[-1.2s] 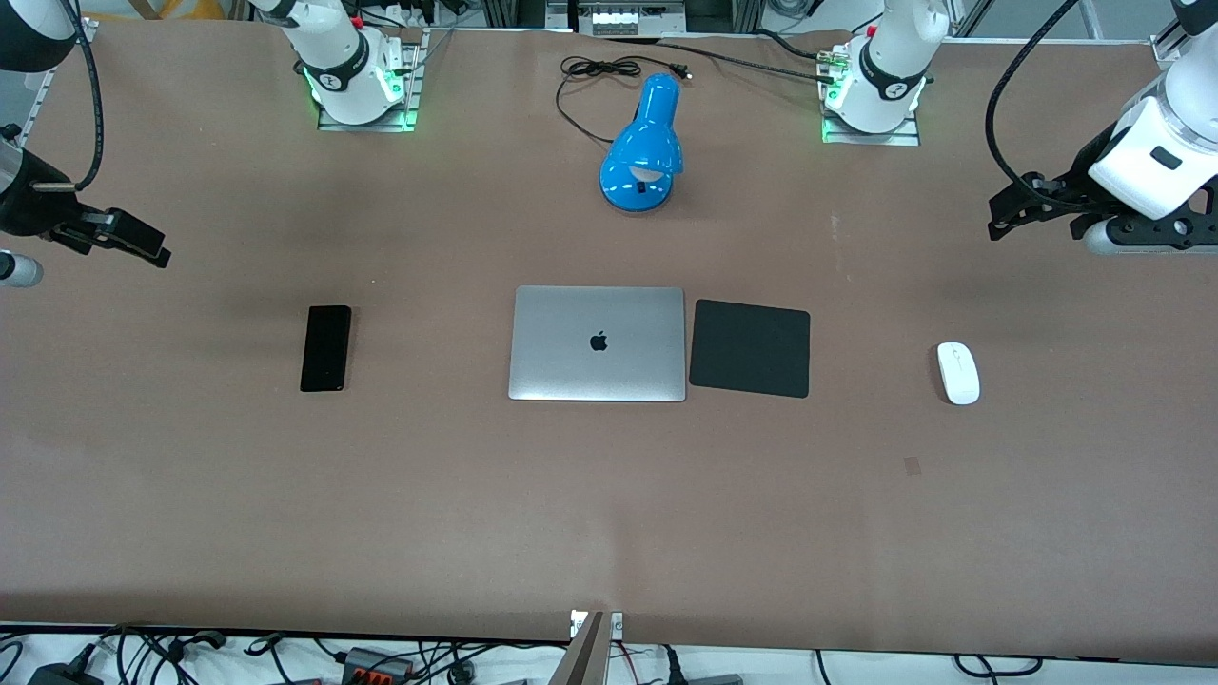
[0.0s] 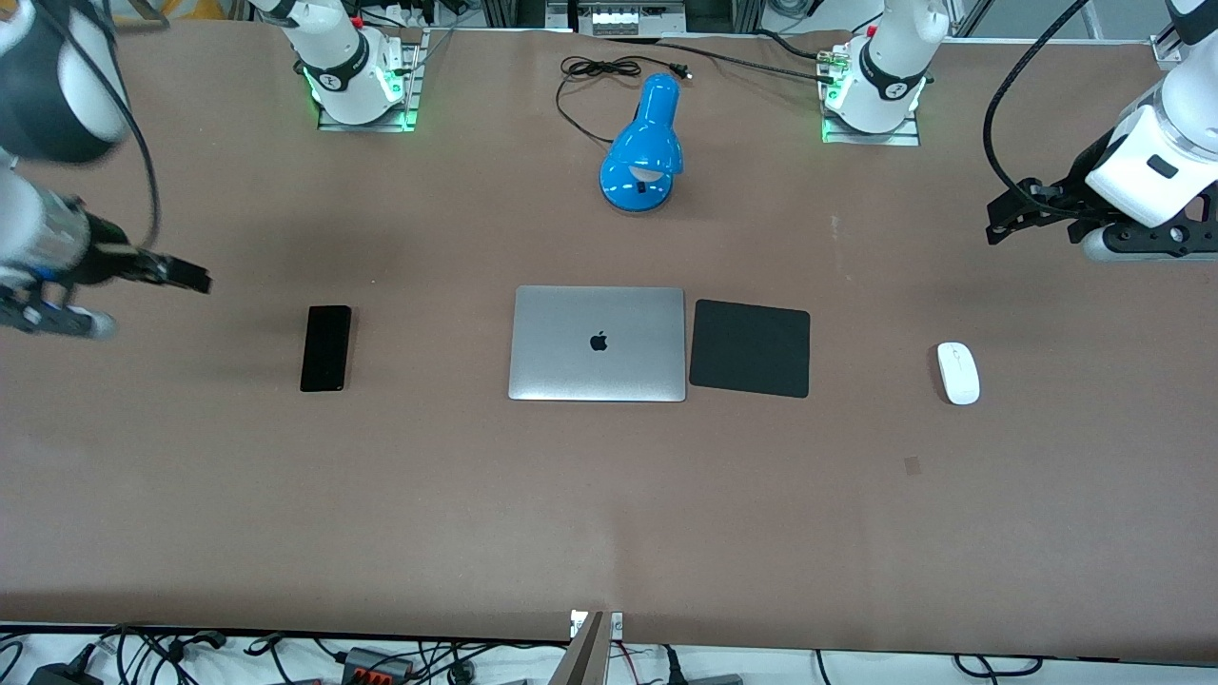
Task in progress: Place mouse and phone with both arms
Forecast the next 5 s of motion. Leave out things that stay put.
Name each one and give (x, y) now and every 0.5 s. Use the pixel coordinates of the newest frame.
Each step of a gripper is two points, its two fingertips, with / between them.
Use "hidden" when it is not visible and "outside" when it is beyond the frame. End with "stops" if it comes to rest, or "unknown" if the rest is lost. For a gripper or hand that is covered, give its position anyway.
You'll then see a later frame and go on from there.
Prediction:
black phone: (325, 348) (325, 348) (325, 348) (325, 348) (325, 348) (338, 352) (374, 353) (410, 354) (446, 356) stops
white mouse: (957, 373) (957, 373) (957, 373) (957, 373) (957, 373) (957, 373) (925, 372) (892, 370) (859, 369) hidden hidden
robot's left gripper: (991, 238)/(1066, 237) (980, 243)/(1051, 241) (973, 299)/(1034, 294) (944, 395)/(994, 388) (928, 396)/(975, 391) (933, 392)/(981, 388) (934, 383)/(972, 379) (941, 392)/(973, 389) (851, 385)/(886, 385) (748, 361)/(781, 363) (746, 361)/(778, 362)
robot's right gripper: (144, 276)/(208, 286) (273, 328)/(325, 334) (300, 335)/(348, 339) (301, 333)/(349, 338) (299, 335)/(346, 340) (320, 339)/(359, 342) (407, 339)/(446, 346) (435, 337)/(473, 344) (429, 341)/(470, 346) (386, 332)/(438, 340) (249, 231)/(311, 246)

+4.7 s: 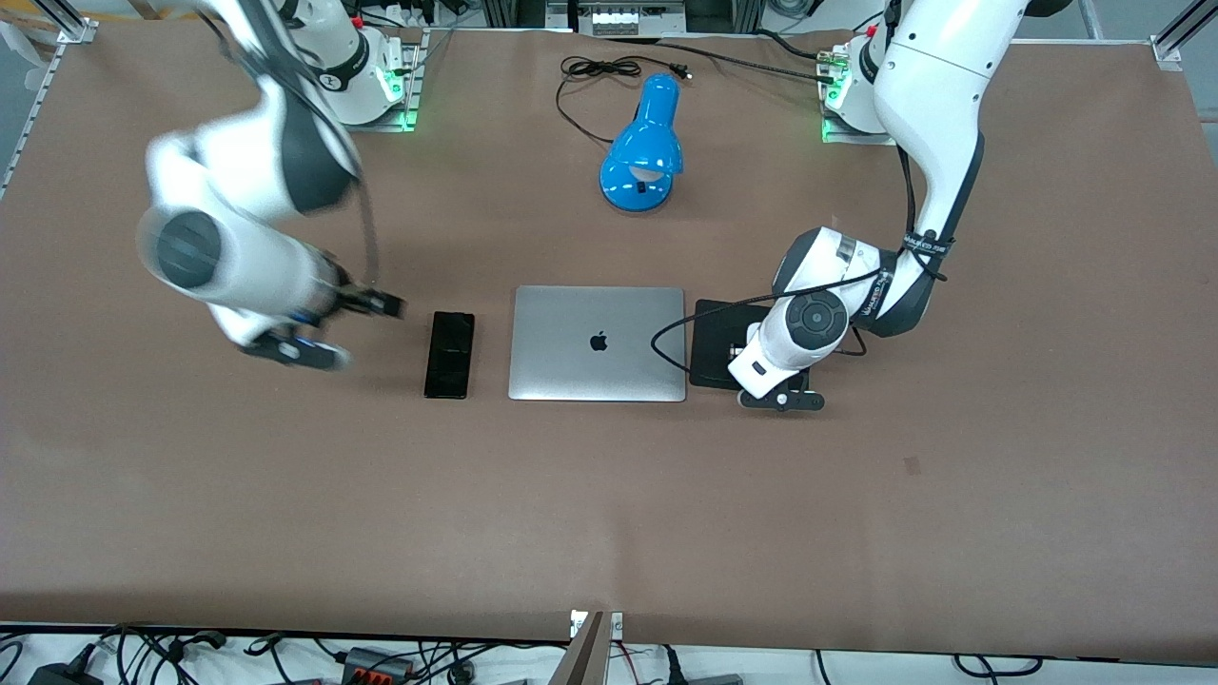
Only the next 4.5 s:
robot's left gripper: (743, 361)/(776, 362) (743, 362)/(775, 363) (739, 361)/(772, 362) (755, 373)/(808, 373) (840, 383)/(905, 381) (896, 338)/(970, 341) (1017, 289)/(1094, 295) (1017, 253)/(1093, 259) (1000, 237)/(1074, 234) (1003, 233)/(1079, 231)
robot's right gripper: (335, 298)/(392, 309) (237, 225)/(300, 239) (171, 225)/(233, 237) (101, 216)/(166, 234) (101, 235)/(169, 246) (104, 238)/(173, 248) stops

